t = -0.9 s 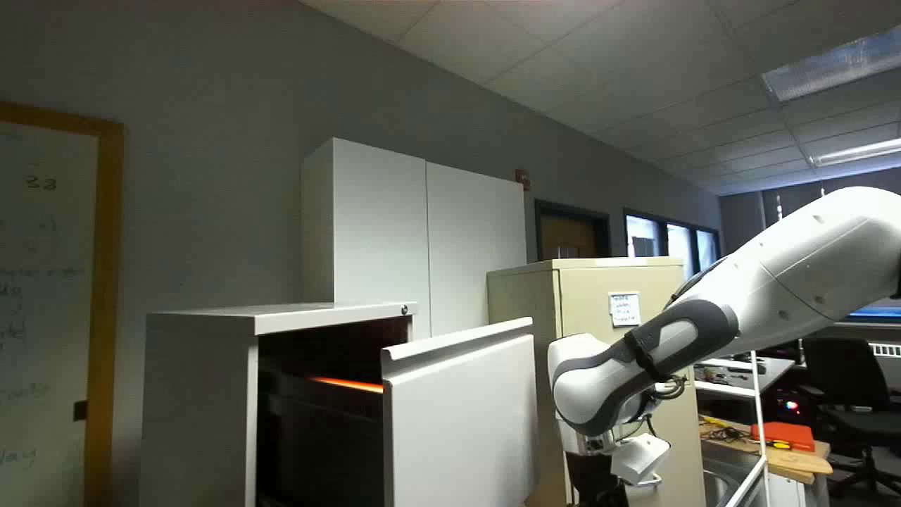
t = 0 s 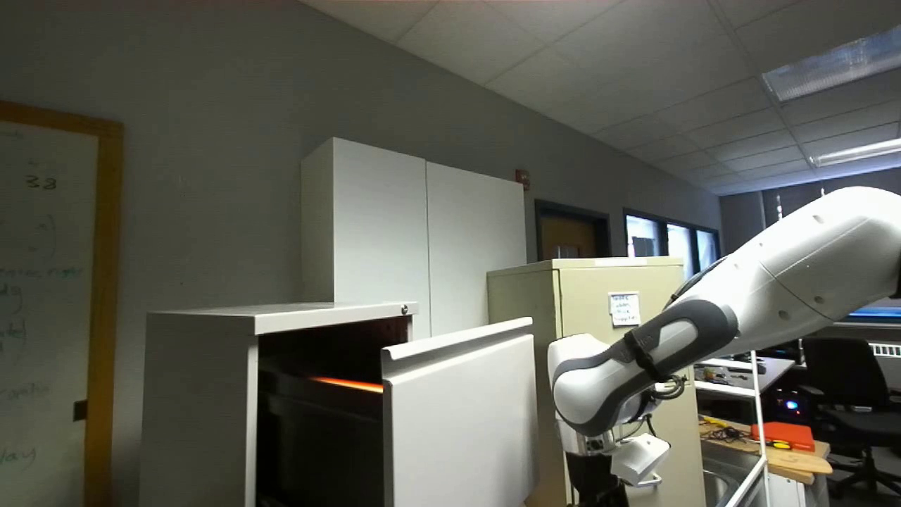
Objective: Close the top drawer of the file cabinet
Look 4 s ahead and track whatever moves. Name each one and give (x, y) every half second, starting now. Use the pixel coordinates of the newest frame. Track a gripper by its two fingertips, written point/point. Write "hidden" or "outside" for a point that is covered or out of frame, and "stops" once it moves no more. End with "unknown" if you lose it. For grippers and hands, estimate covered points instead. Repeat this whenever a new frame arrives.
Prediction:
white file cabinet drawer: (420, 422) (420, 422) (420, 422) (415, 422) (408, 421) (401, 420) (384, 417) (365, 414) (346, 412)
gripper: outside outside outside (574, 488)/(571, 492) (536, 427)/(536, 427) (503, 411)/(503, 412) (456, 401)/(456, 401) (416, 391)/(415, 391) (383, 388)/(382, 389)

